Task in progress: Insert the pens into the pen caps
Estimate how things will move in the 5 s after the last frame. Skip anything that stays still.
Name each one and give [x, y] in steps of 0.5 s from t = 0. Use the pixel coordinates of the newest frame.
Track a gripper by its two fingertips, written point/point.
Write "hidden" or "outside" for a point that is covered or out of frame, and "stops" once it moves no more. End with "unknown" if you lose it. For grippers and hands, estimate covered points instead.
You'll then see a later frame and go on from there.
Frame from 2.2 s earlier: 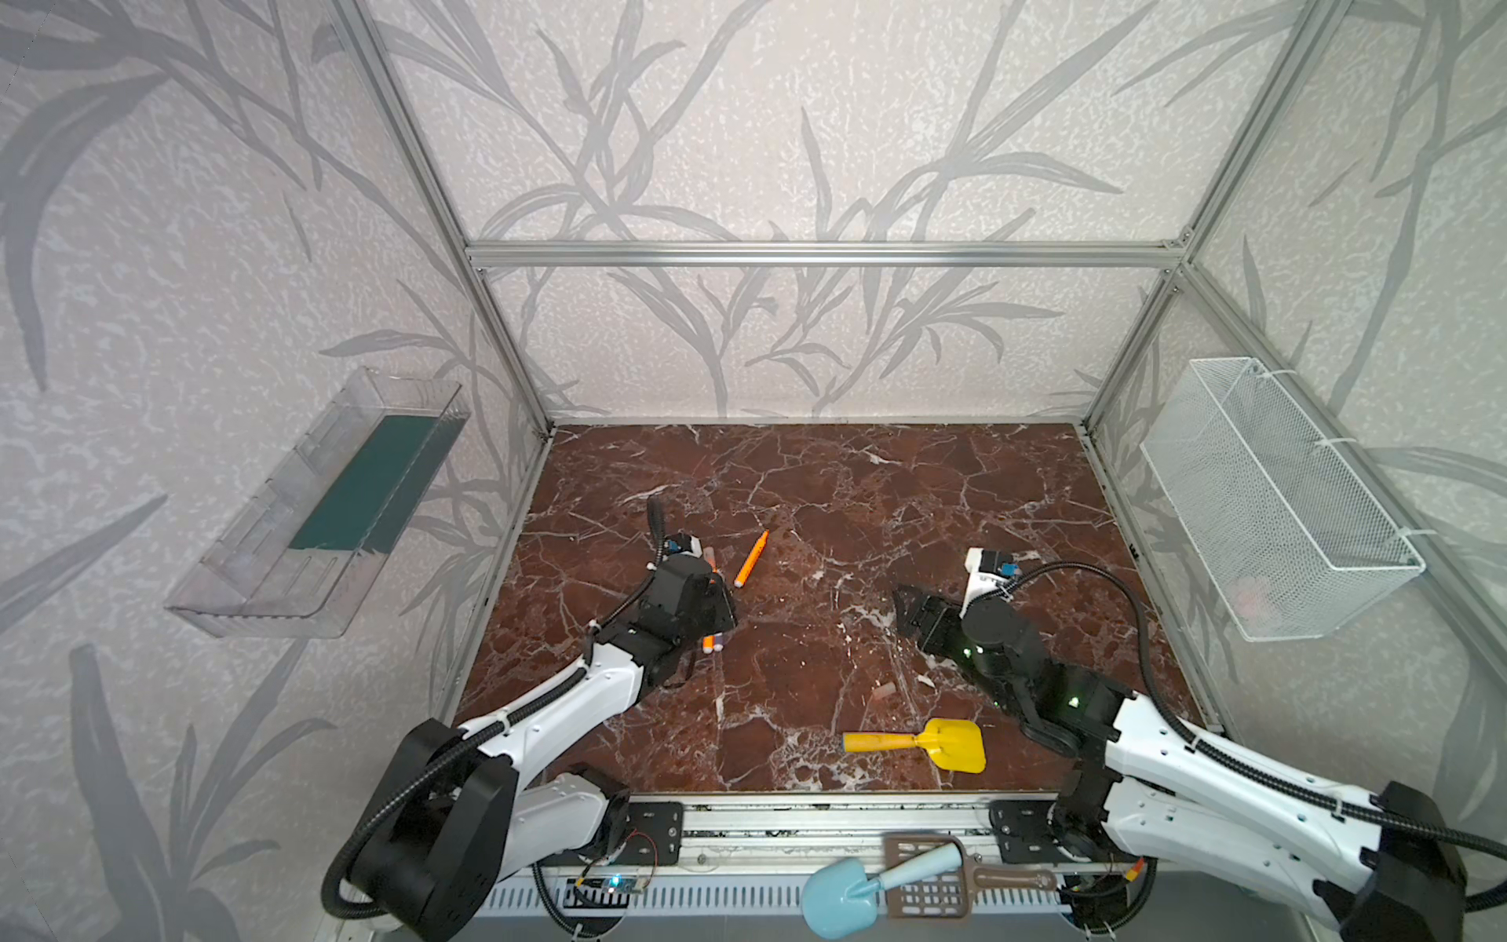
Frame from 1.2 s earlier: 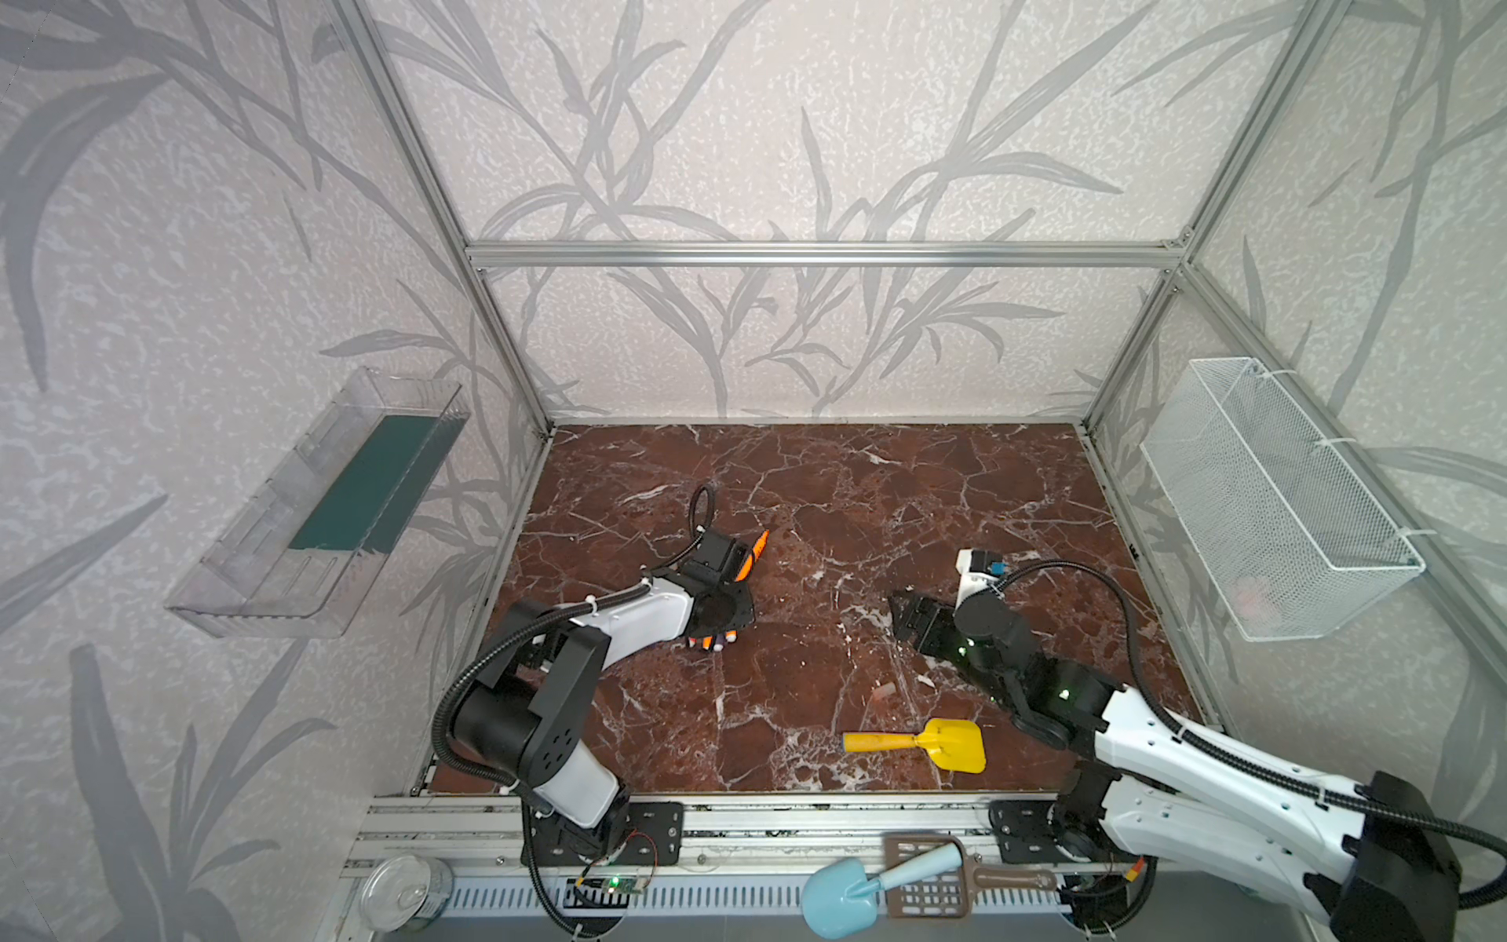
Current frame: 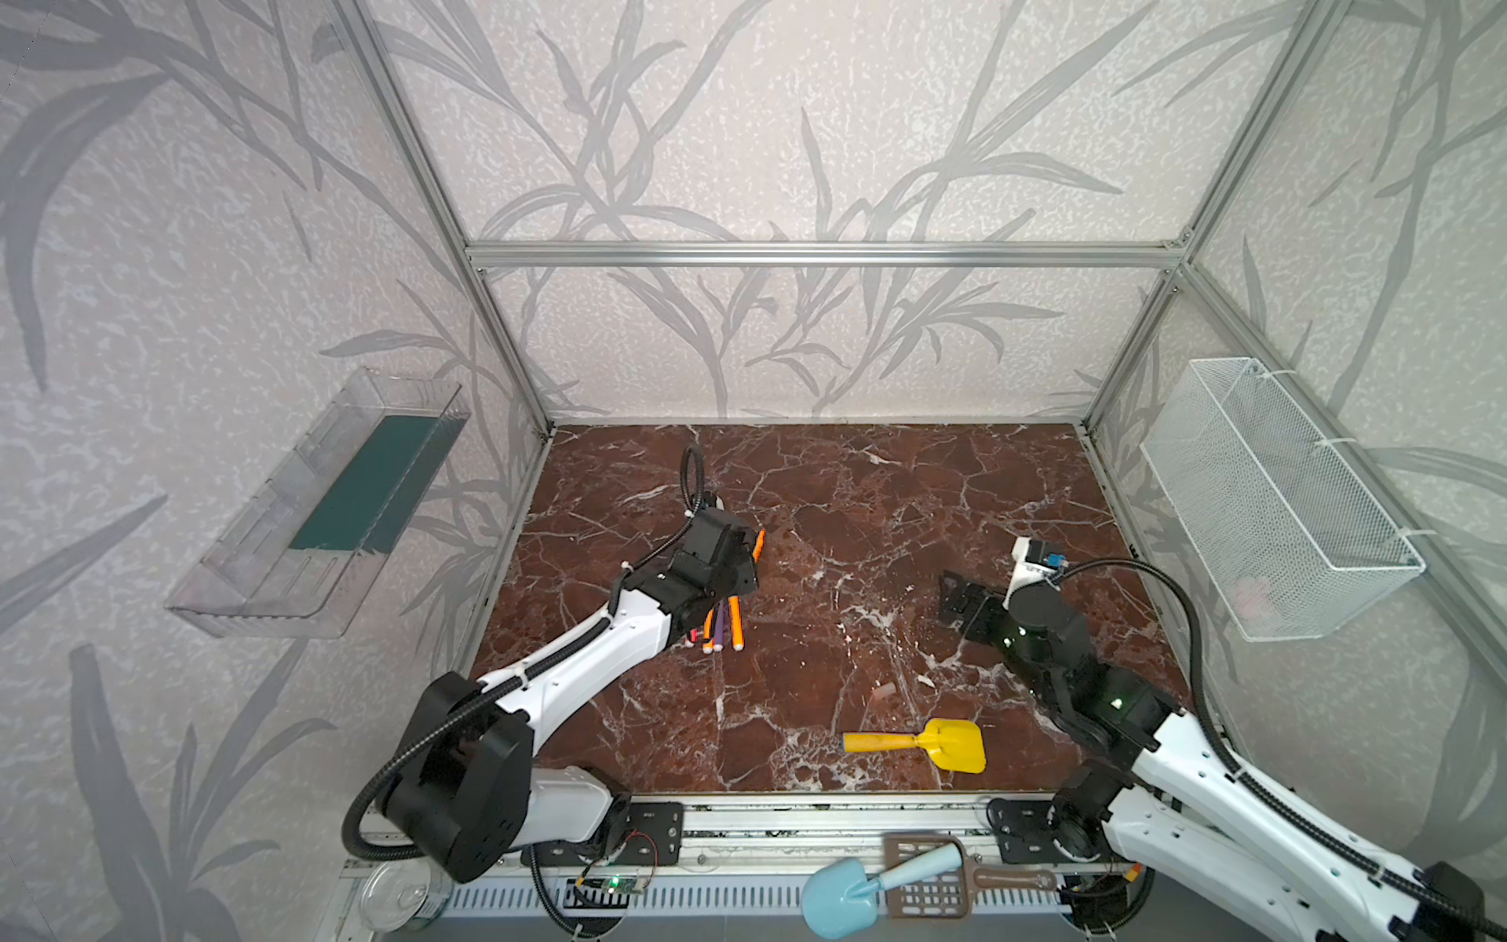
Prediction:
orange pen: [751, 558] [751, 560] hidden hidden hidden hidden [830, 562] [853, 567] stops
robot's left gripper: [720, 564]/[749, 558] [738, 553]/[765, 555] [742, 566]/[767, 568] [747, 571]/[762, 572] [752, 570]/[759, 571] [790, 571]/[796, 573] [822, 589]/[828, 591] [843, 591]/[849, 594] [855, 597]/[861, 601] stops
robot's right gripper: [942, 573]/[994, 589] [995, 578]/[1055, 602] [993, 580]/[1052, 603] [991, 581]/[1049, 603] [989, 582]/[1046, 604] [958, 587]/[1001, 603] [876, 581]/[911, 590] [870, 562]/[898, 575] [857, 547]/[874, 556] [862, 550]/[868, 553] [856, 552]/[861, 556]

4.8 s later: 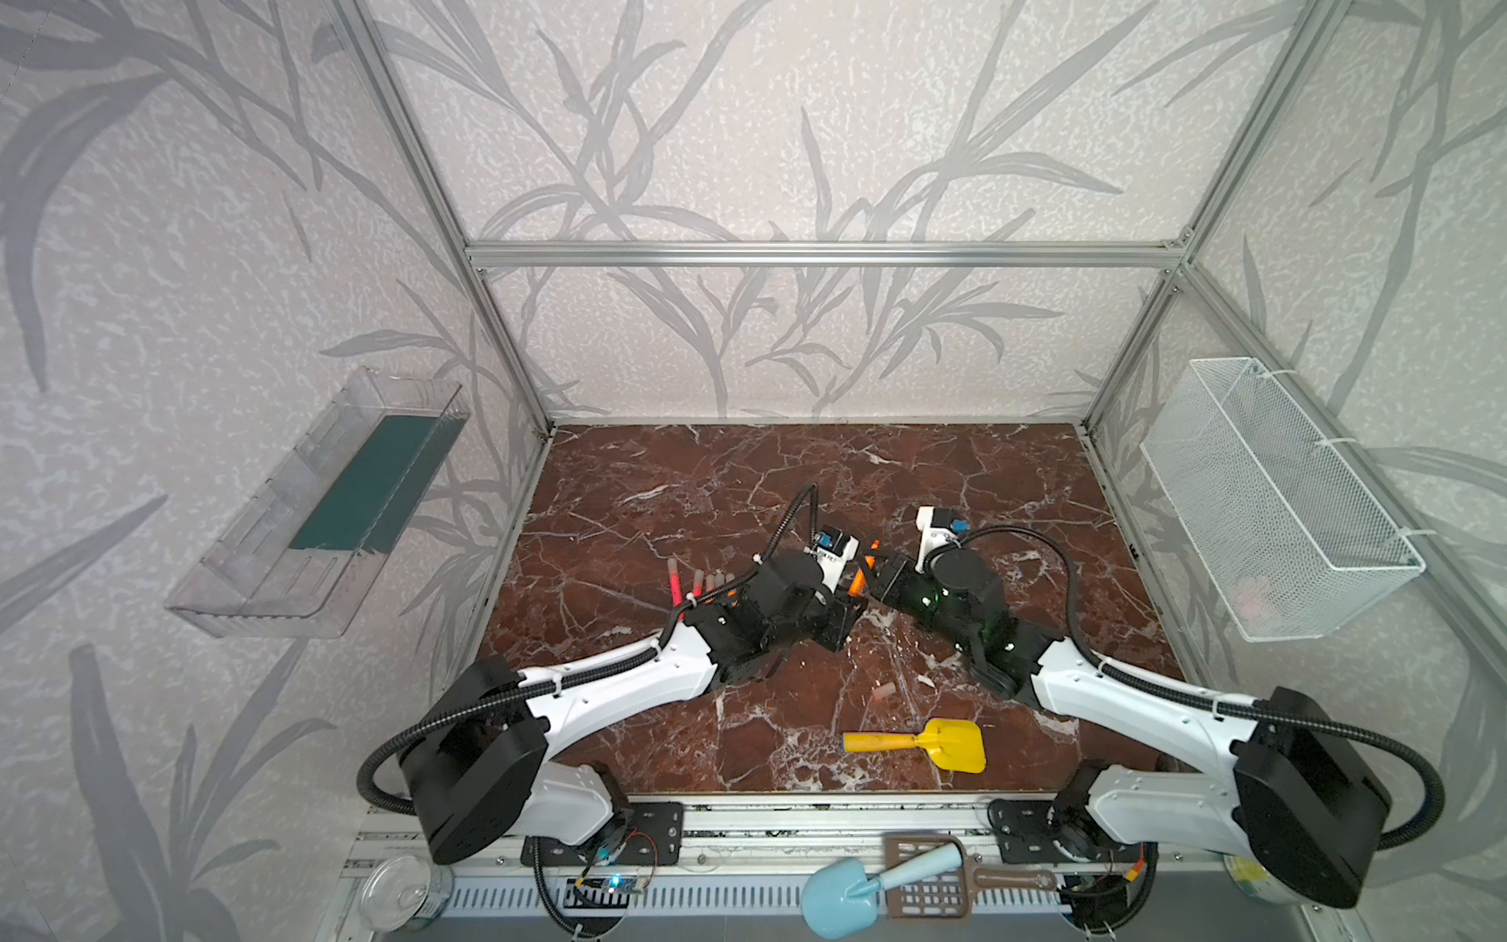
orange pen: [859, 577] [855, 579] [848, 579] [820, 571] [768, 556] stops
robot's left gripper: [850, 594]/[867, 604] [848, 590]/[865, 600] [852, 591]/[860, 595] [821, 580]/[828, 582] [769, 568]/[777, 568] stops
robot's right gripper: [858, 552]/[864, 555] [853, 554]/[858, 558] [845, 560]/[849, 564] [848, 563]/[873, 580] [851, 642]/[892, 653] [838, 670]/[880, 680] [844, 667]/[887, 673] [836, 709]/[881, 710] [845, 696]/[893, 698] [851, 679]/[900, 683] [847, 670]/[894, 674]

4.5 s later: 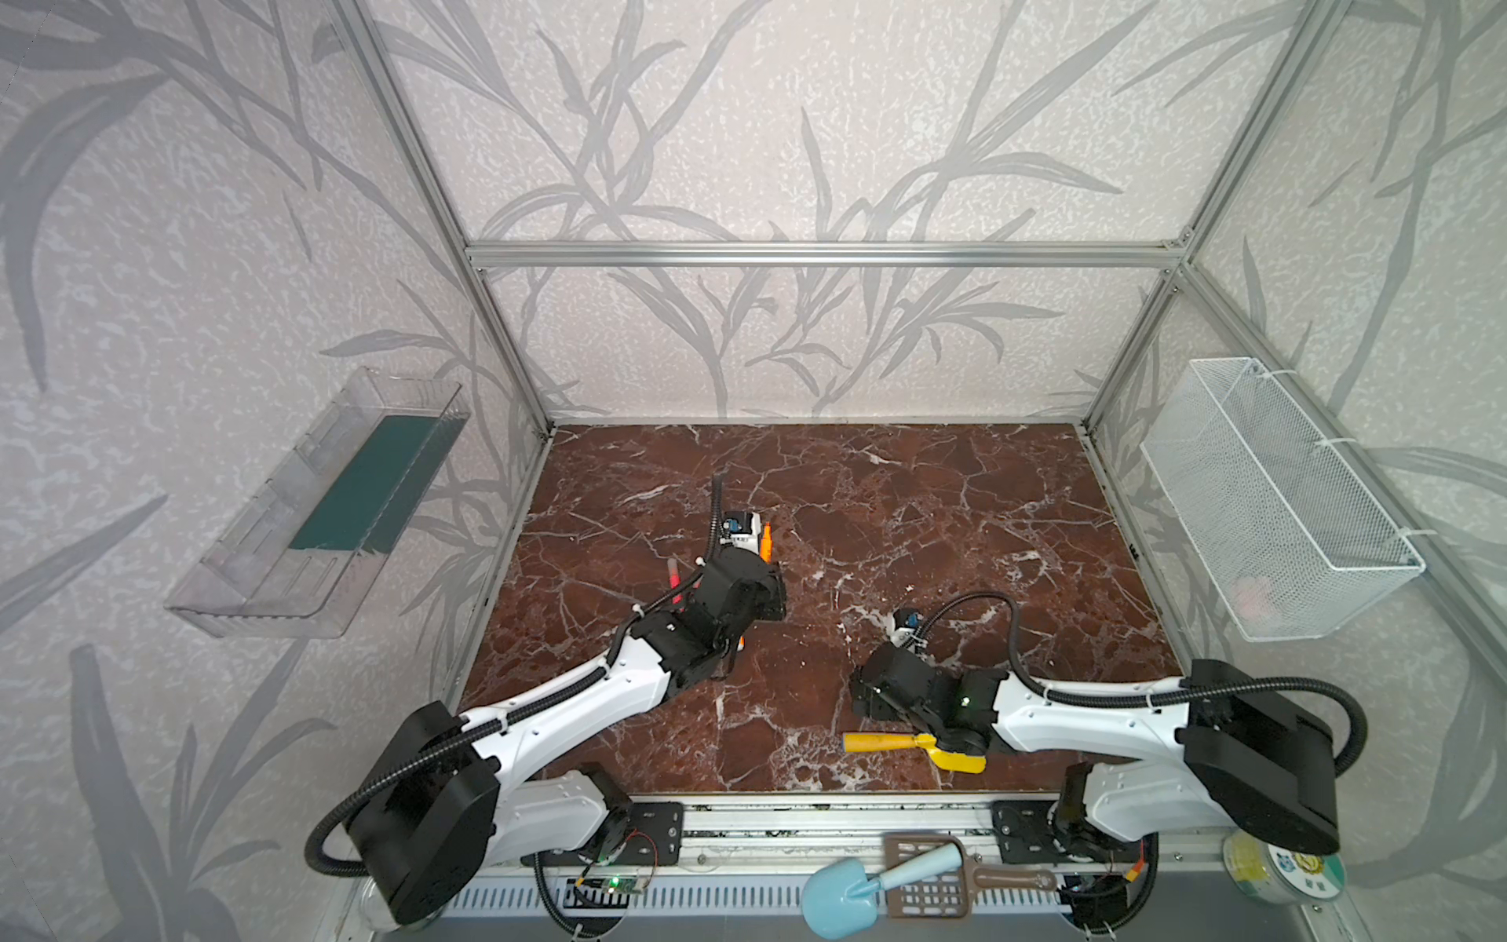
orange pen: [765, 553] [765, 553] [765, 553] [765, 553] [764, 553] [763, 553] [763, 553] [763, 553] [789, 596] [848, 641] [847, 638]
robot's left gripper: [769, 566]/[776, 566] [768, 566]/[776, 566] [768, 566]/[776, 566] [768, 564]/[775, 565] [768, 564]/[775, 565] [767, 564]/[775, 565] [767, 565]/[775, 565] [767, 565]/[775, 565] [800, 613]/[807, 613] [859, 657]/[864, 659] [859, 654]/[864, 656]
robot's right gripper: [851, 680]/[900, 684] [847, 670]/[894, 673] [841, 682]/[888, 687] [825, 673]/[864, 675] [854, 683]/[874, 682] [854, 691]/[876, 688] [855, 687]/[873, 685] [866, 687]/[875, 686] [907, 588]/[917, 592] [891, 558]/[898, 562] [873, 563]/[879, 567]

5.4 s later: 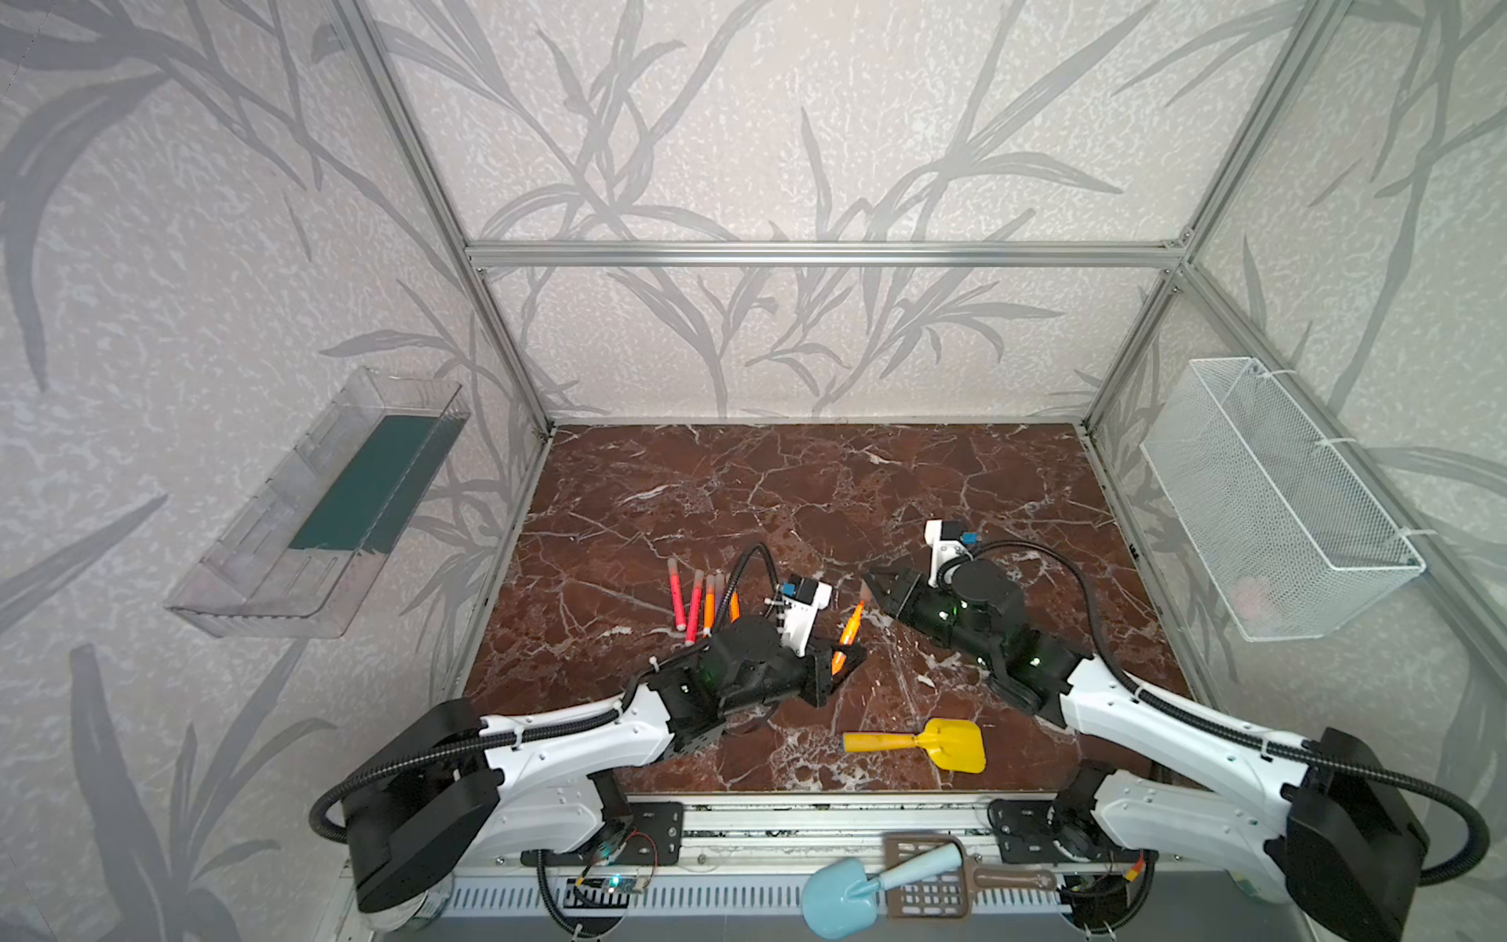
robot's left gripper: [859, 650]/[864, 653] [857, 649]/[862, 652] [852, 646]/[858, 649] [848, 642]/[853, 645] [844, 629]/[850, 631] stops
robot's right gripper: [862, 572]/[868, 575] [858, 570]/[864, 574] [850, 574]/[856, 577] [842, 580]/[848, 583] [829, 593]/[837, 595] [832, 592]/[859, 598] [833, 546]/[861, 554] [830, 552]/[844, 557] [830, 558]/[836, 560] stops

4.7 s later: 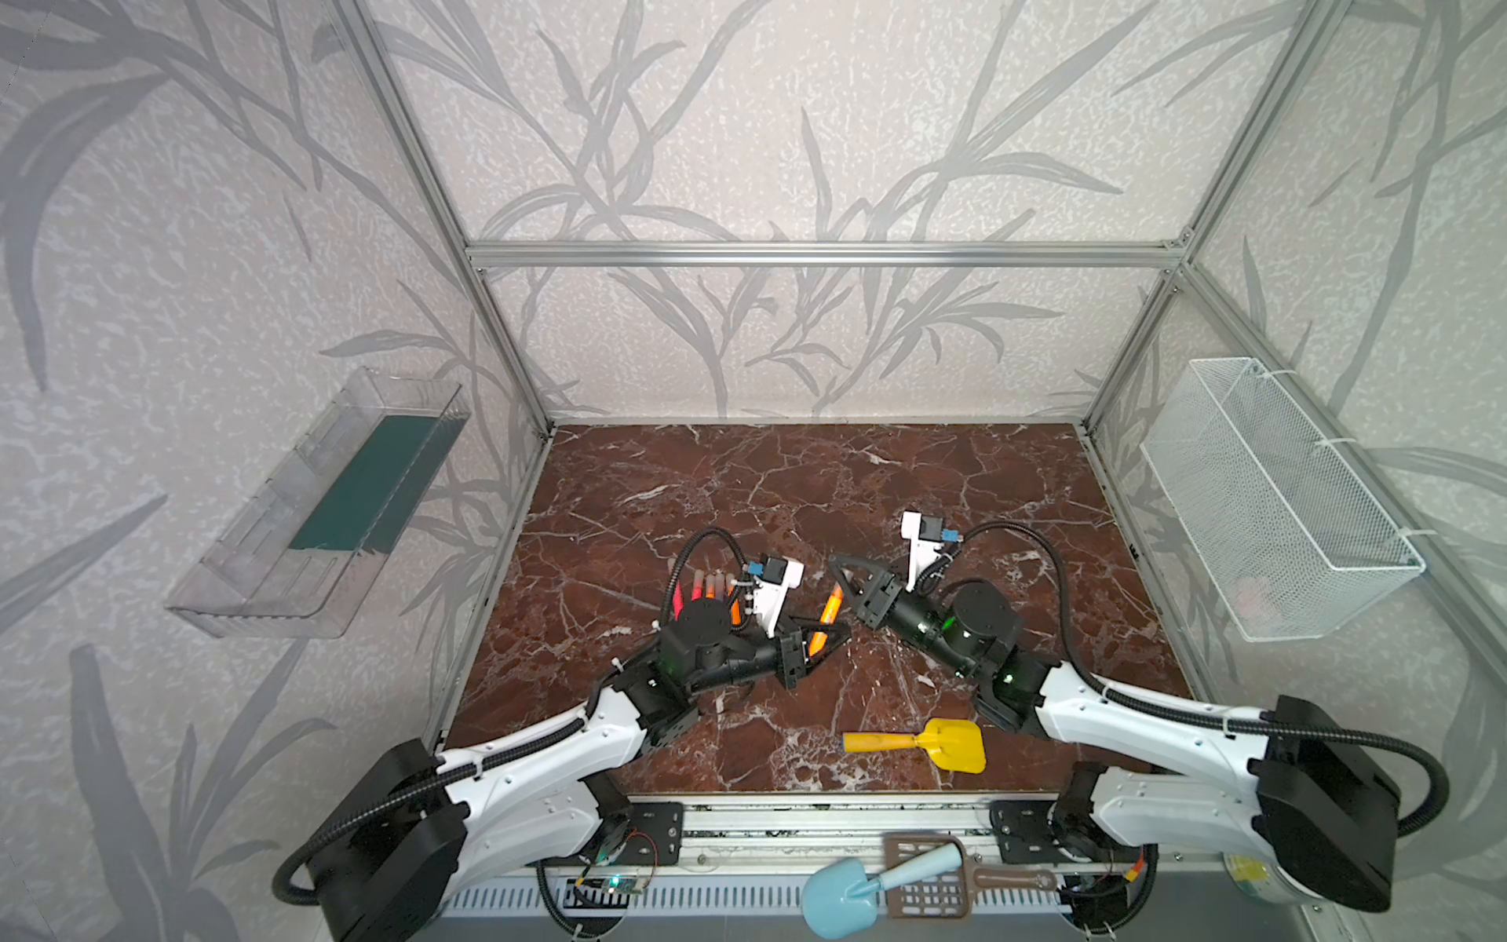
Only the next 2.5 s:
orange pen: [824, 622] [828, 617] [831, 612] [826, 608] [788, 611] [765, 612]
translucent pen cap: [838, 586] [837, 585] [837, 583] [829, 582] [795, 582] [775, 582]
robot's left gripper: [842, 622]/[846, 626] [842, 621]/[847, 625] [817, 645]/[823, 647] [817, 617]/[847, 622] [729, 546]/[791, 549] [560, 565]/[617, 549]
robot's right gripper: [825, 563]/[829, 562] [833, 564]/[839, 565] [932, 527]/[980, 548] [1014, 536]/[1081, 561] [991, 567]/[1054, 571] [972, 545]/[1032, 544]

